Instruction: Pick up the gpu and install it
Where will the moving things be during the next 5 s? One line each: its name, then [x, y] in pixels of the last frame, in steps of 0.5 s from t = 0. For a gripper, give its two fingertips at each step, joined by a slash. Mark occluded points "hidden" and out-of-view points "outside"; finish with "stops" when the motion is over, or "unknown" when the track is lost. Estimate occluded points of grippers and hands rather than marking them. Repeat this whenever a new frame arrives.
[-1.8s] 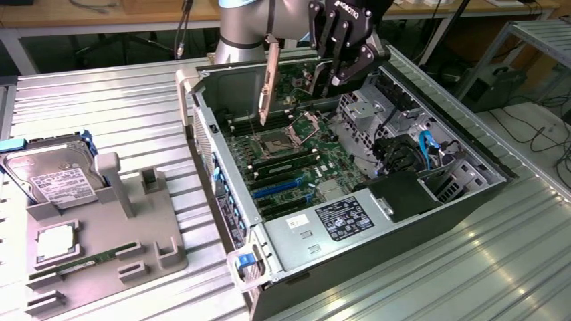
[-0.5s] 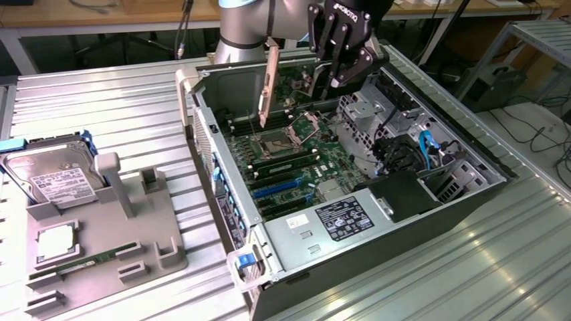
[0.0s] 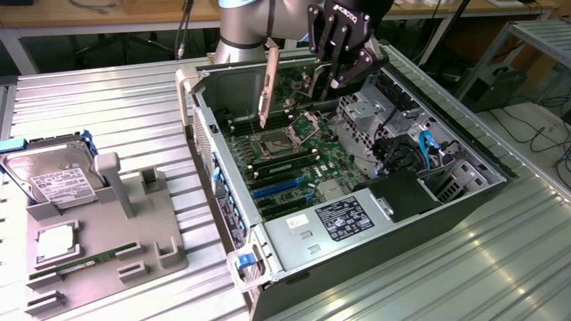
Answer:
graphics card with metal bracket: [310, 79] [310, 81] [310, 82] [310, 83] [310, 84] [309, 85] [309, 87] [308, 89] stops
black two-finger gripper: [337, 86]/[331, 78] [337, 88]/[331, 80] [336, 88]/[330, 80] [336, 89]/[330, 81] [335, 90]/[329, 82] [335, 91]/[329, 83] [335, 93]/[328, 85] [334, 94]/[328, 86] stops

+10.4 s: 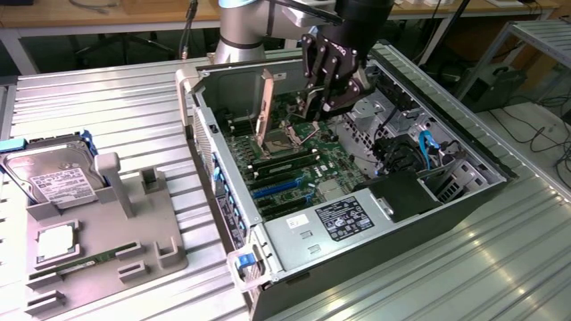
graphics card with metal bracket: [304, 104] [304, 105] [303, 107] [303, 109] [302, 112] [301, 116] [298, 121] [295, 125] [293, 129] [292, 131] [291, 133]
black two-finger gripper: [329, 110]/[323, 102] [329, 111]/[323, 103] [328, 113]/[322, 105] [328, 114]/[321, 106] [327, 117]/[320, 109] [325, 121]/[319, 113] [322, 126]/[316, 118] [319, 131]/[313, 123] [317, 134]/[311, 126] [315, 137]/[310, 129] [314, 140]/[309, 132]

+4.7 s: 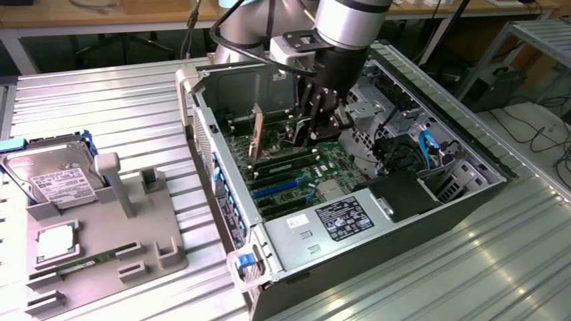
graphics card with metal bracket: [292, 132] [291, 134] [289, 138] [286, 145] [283, 151] [280, 158] [276, 166] [274, 173] stops
black two-finger gripper: [315, 138]/[310, 130] [314, 140]/[308, 132] [311, 144]/[306, 136] [307, 151]/[302, 143] [302, 157]/[299, 150] [298, 165]/[294, 158] [294, 173]/[290, 166] [290, 180]/[287, 173] stops

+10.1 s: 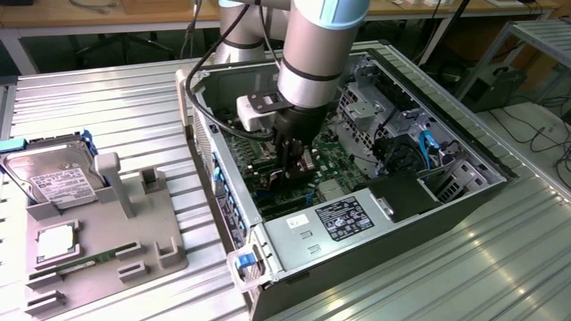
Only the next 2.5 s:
black two-finger gripper: [292, 177]/[287, 167] [293, 172]/[288, 162] [294, 167]/[289, 158] [294, 163]/[290, 155] stops

